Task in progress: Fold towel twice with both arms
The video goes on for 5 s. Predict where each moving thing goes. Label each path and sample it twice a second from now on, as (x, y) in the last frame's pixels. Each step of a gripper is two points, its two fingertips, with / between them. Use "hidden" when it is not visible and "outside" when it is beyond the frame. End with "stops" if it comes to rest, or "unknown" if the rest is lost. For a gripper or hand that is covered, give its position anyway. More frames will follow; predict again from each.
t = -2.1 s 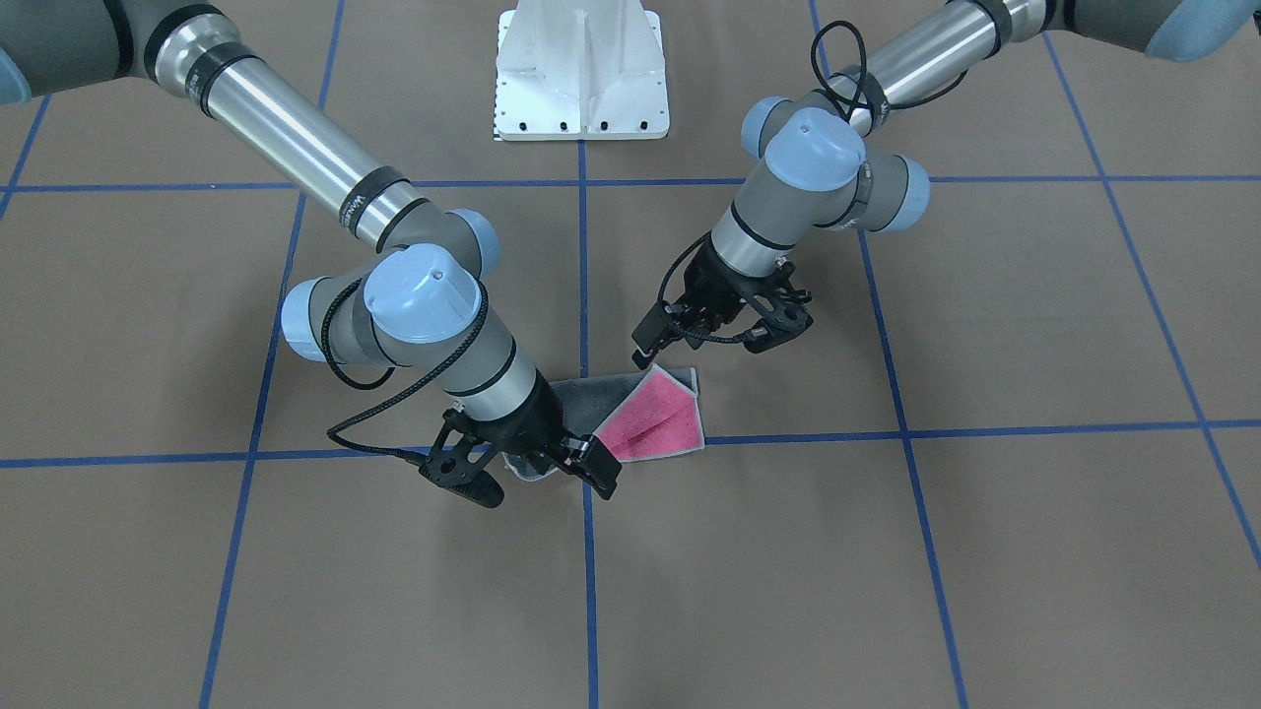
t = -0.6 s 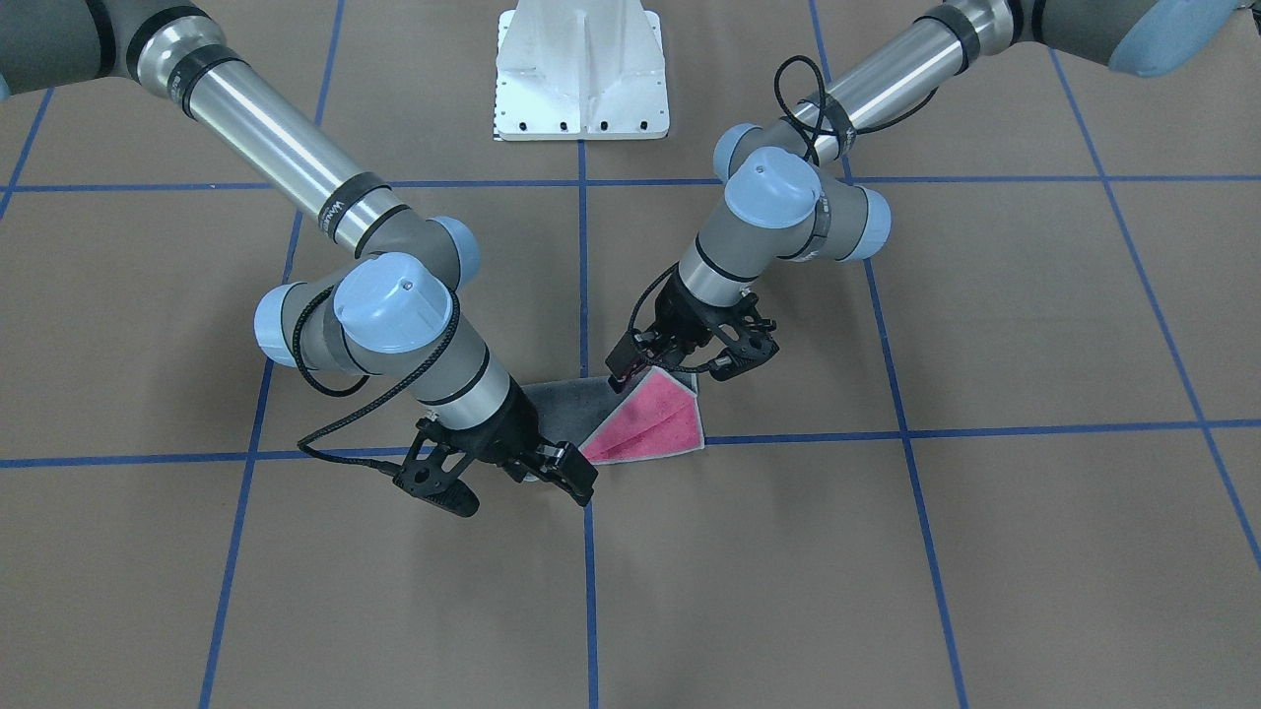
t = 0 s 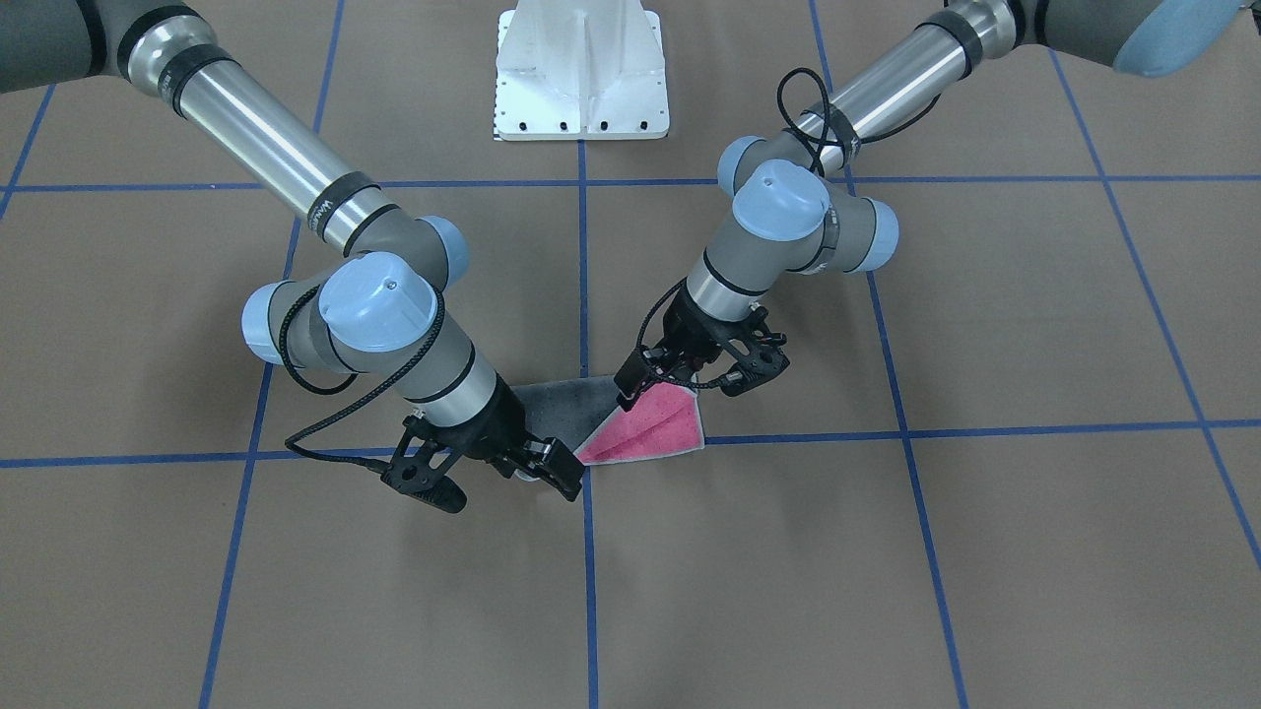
robot's left gripper: (671, 386)/(622, 406) (664, 401)/(615, 422) (664, 417)/(614, 439) (677, 443)/(627, 468) (698, 467)/(646, 494) (732, 485)/(679, 514) (746, 490)/(693, 519) (752, 493)/(699, 523) stops
robot's right gripper: (577, 498)/(518, 478) (568, 494)/(508, 474) (563, 495)/(504, 475) (557, 497)/(498, 477) (538, 479)/(480, 461) (530, 438)/(475, 423) (537, 411)/(479, 397) (539, 404)/(481, 392) (540, 409)/(481, 397) (542, 413)/(486, 402) (533, 415)/(507, 409)

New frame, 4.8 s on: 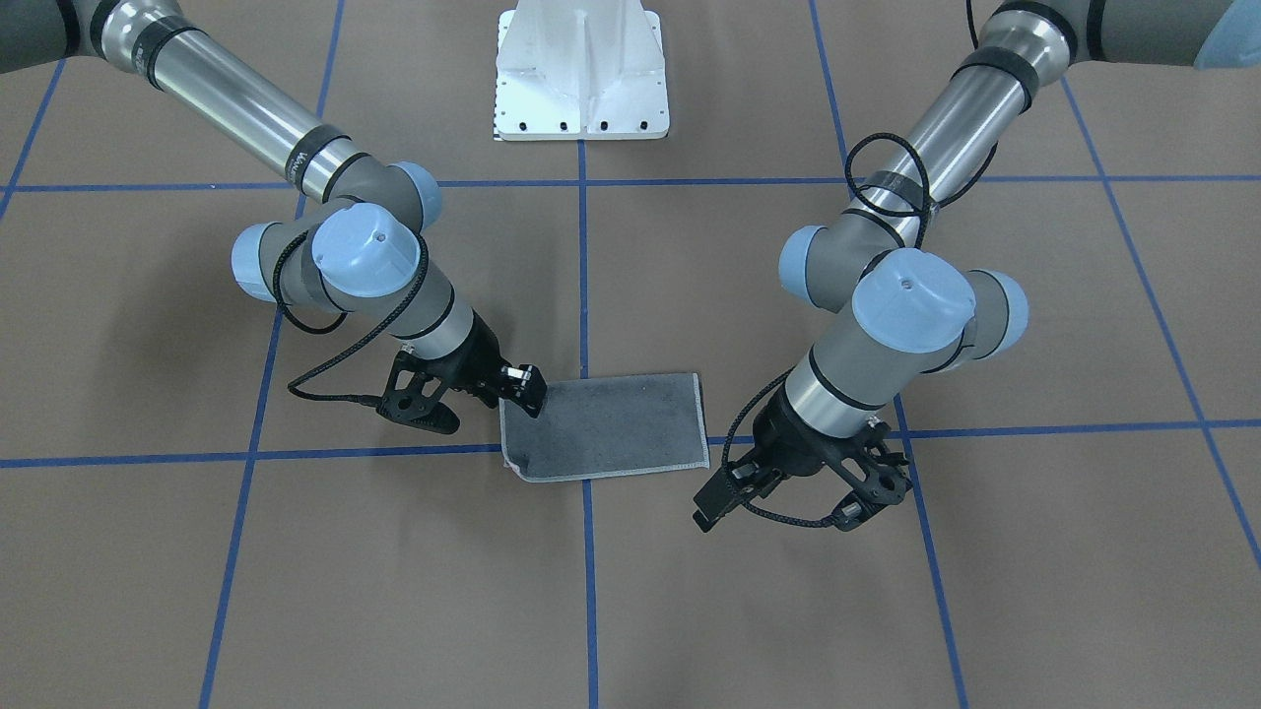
grey and pink towel: (603, 425) (593, 430) (581, 436) (532, 443) (508, 428) (528, 375) (543, 347) (556, 330) (568, 314) stops
robot's left gripper: (755, 494)/(702, 523) (758, 496)/(704, 525) (760, 497)/(707, 527) (767, 500)/(713, 530) (783, 507)/(729, 537) (790, 510)/(736, 540) (795, 512)/(741, 542) (797, 513)/(743, 543) (798, 513)/(744, 544) (785, 487)/(731, 514) (728, 391)/(681, 417)
robot's right gripper: (542, 414)/(493, 404) (523, 415)/(515, 413) (491, 437)/(491, 437) (435, 460)/(435, 460) (413, 399)/(413, 399) (482, 305)/(481, 304) (556, 249)/(556, 249) (584, 236)/(583, 236) (597, 244)/(585, 241) (616, 239)/(558, 230) (544, 291)/(483, 282)

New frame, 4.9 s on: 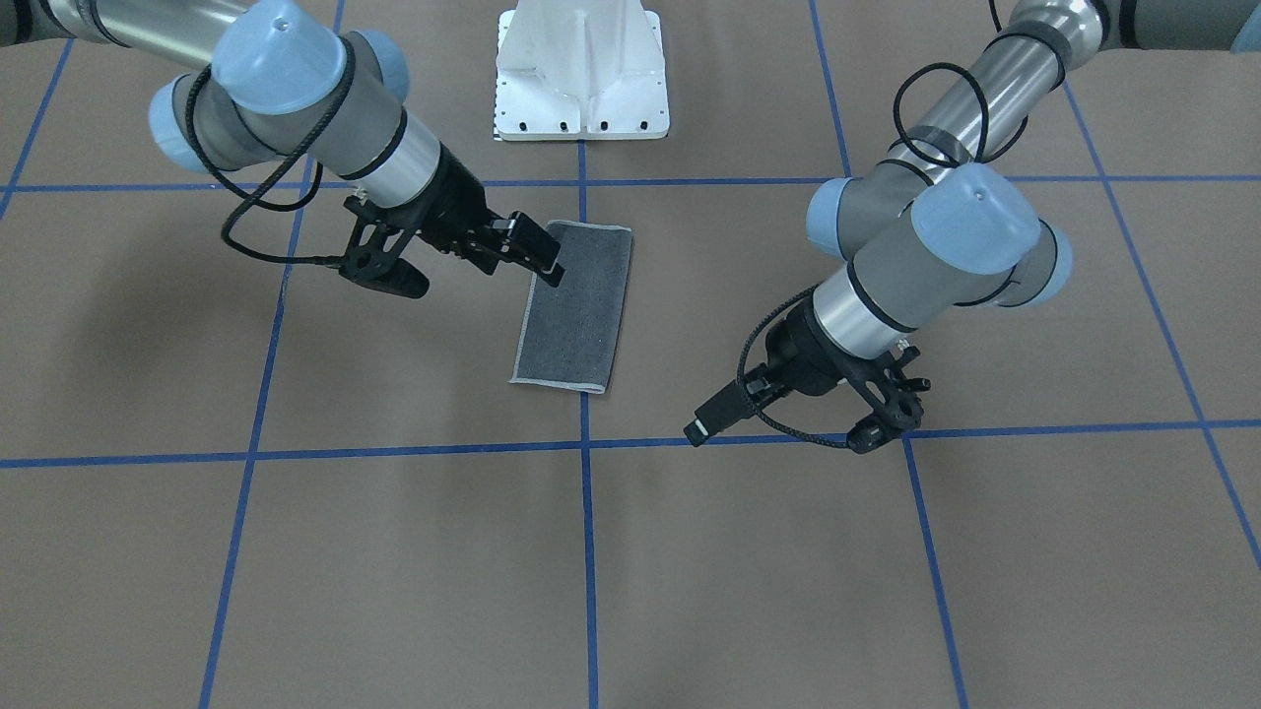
robot's left gripper: (744, 418)/(695, 444) (673, 282)/(630, 303) (640, 230)/(598, 249) (645, 222)/(604, 240) (640, 224)/(602, 241) (637, 228)/(603, 243) (631, 231)/(601, 245) (618, 235)/(601, 242) (611, 235)/(599, 240) (598, 235)/(597, 236) (577, 241)/(576, 242)
robot's right gripper: (566, 277)/(505, 267) (459, 339)/(396, 332) (433, 361)/(368, 355) (431, 365)/(366, 358) (428, 367)/(364, 360) (425, 370)/(361, 362) (423, 372)/(359, 363) (421, 375)/(357, 366) (418, 379)/(354, 369) stops

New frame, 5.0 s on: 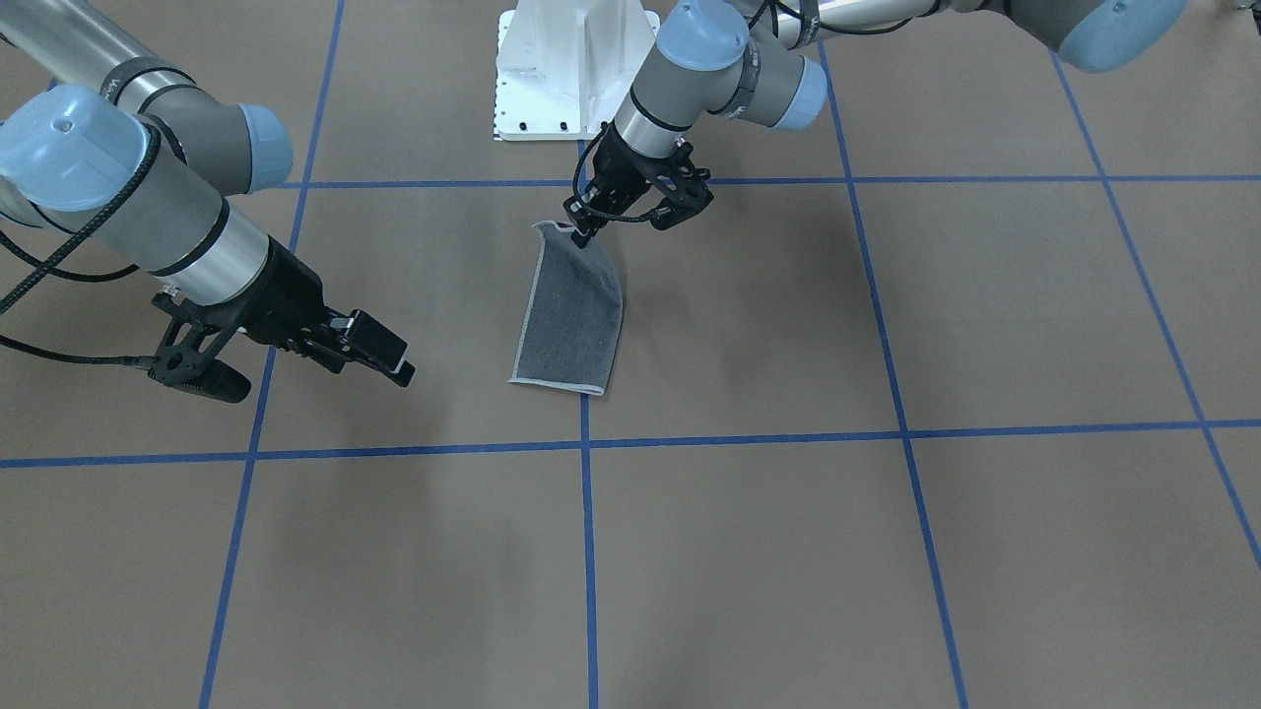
grey and pink towel: (569, 311) (569, 325) (568, 339) (567, 346) (566, 350) stops
robot's left gripper: (577, 243)/(576, 243) (580, 277)/(579, 278) (561, 305)/(560, 305) (567, 333)/(566, 334) (557, 352)/(556, 353) (564, 362)/(563, 363) (569, 367)/(568, 368) (571, 371)/(570, 372) (580, 376)/(573, 385) (599, 365)/(567, 404) (625, 388)/(591, 434)
robot's right gripper: (410, 381)/(347, 370) (408, 382)/(345, 371) (406, 384)/(343, 373) (405, 387)/(343, 375) (405, 389)/(342, 377) (405, 389)/(342, 377) (404, 389)/(342, 377) (404, 389)/(342, 377) (404, 391)/(342, 378) (406, 389)/(344, 377) (438, 368)/(375, 362)

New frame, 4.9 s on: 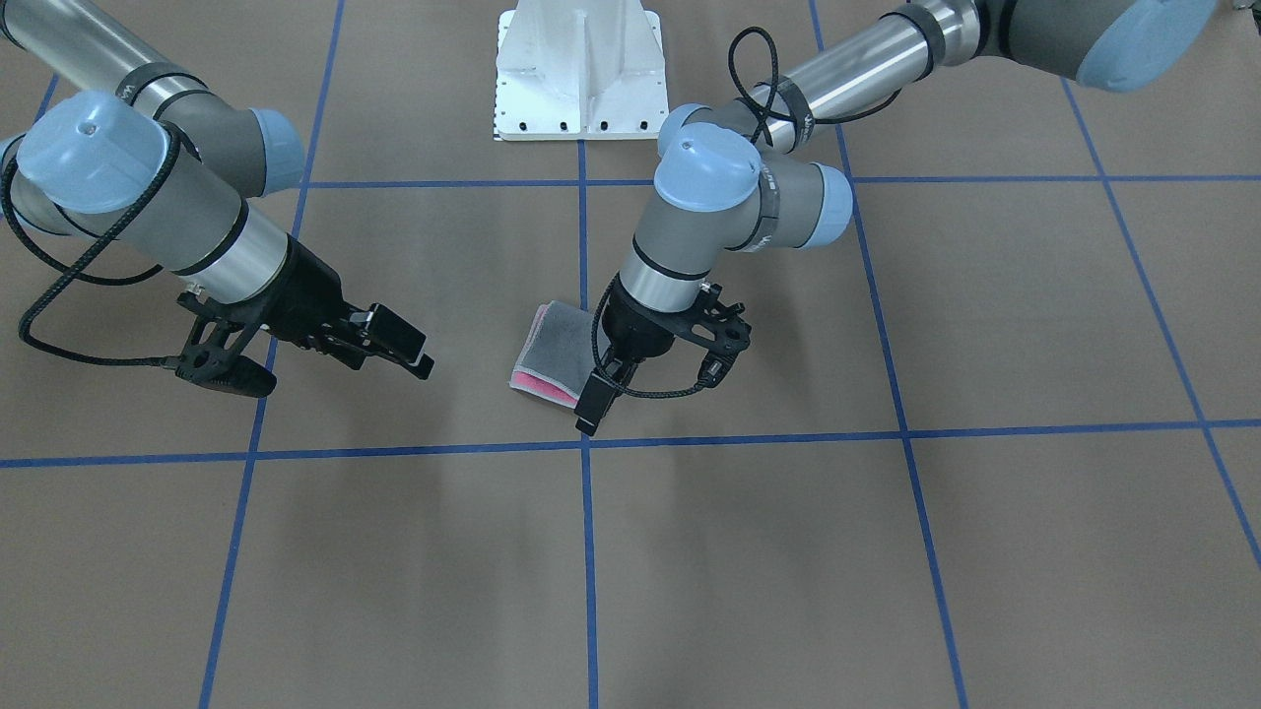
robot's left gripper: (617, 385)/(584, 429) (663, 388)/(625, 431) (689, 387)/(649, 427) (704, 390)/(664, 430) (717, 396)/(677, 436) stops
robot's right gripper: (428, 375)/(366, 367) (478, 352)/(415, 354) (535, 346)/(473, 369) (551, 368)/(489, 398) (560, 377)/(511, 403) (557, 376)/(520, 396) (550, 376)/(525, 391) stops

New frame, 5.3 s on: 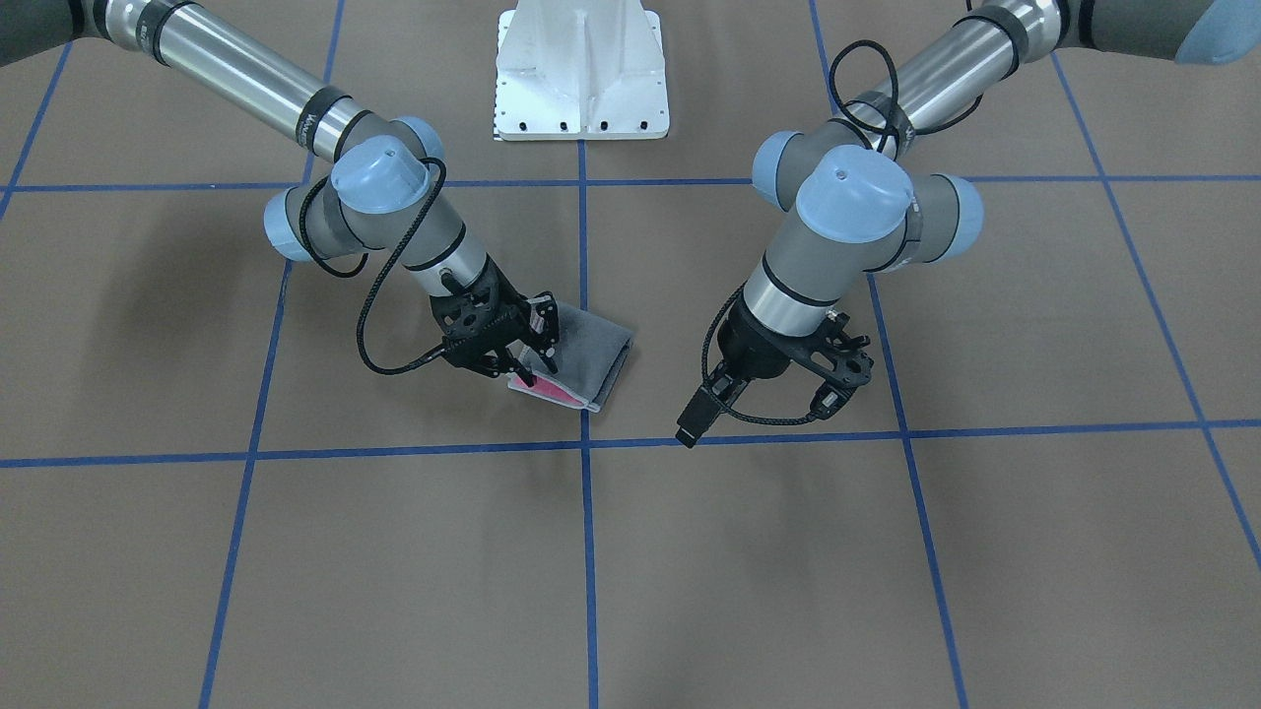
robot's left gripper: (723, 400)/(684, 441) (723, 400)/(684, 441) (723, 400)/(684, 441) (723, 400)/(684, 442) (724, 402)/(686, 443) (740, 409)/(699, 449) (860, 443)/(807, 472) (1146, 472)/(1073, 477) outside outside outside
robot's right gripper: (556, 373)/(534, 386) (555, 372)/(541, 381) (541, 384)/(539, 385) (534, 393)/(533, 394) (548, 391)/(523, 404) (569, 379)/(505, 411) (507, 418)/(433, 447) (336, 460)/(245, 488) (135, 424)/(30, 461) (10, 397)/outside outside

